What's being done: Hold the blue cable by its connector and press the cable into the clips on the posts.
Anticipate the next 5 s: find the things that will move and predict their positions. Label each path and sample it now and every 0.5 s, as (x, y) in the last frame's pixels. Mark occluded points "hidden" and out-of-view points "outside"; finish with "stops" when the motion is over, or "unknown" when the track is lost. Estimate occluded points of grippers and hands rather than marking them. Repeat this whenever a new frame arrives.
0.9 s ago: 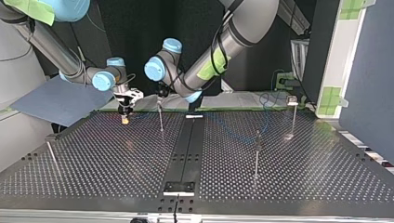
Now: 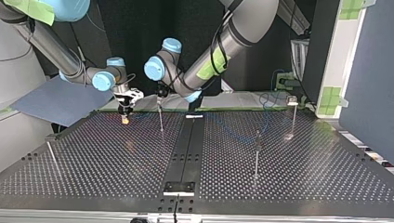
blue cable: (223, 128) (223, 128) (222, 128) (222, 128) (222, 128) (220, 128) (216, 128) stops
robot's left gripper: (161, 100) (166, 106) (168, 105) (171, 94) (177, 84) (187, 75) (198, 62) stops
robot's right gripper: (128, 118) (128, 117) (127, 117) (127, 117) (126, 116) (118, 119) (107, 130) (103, 133) stops

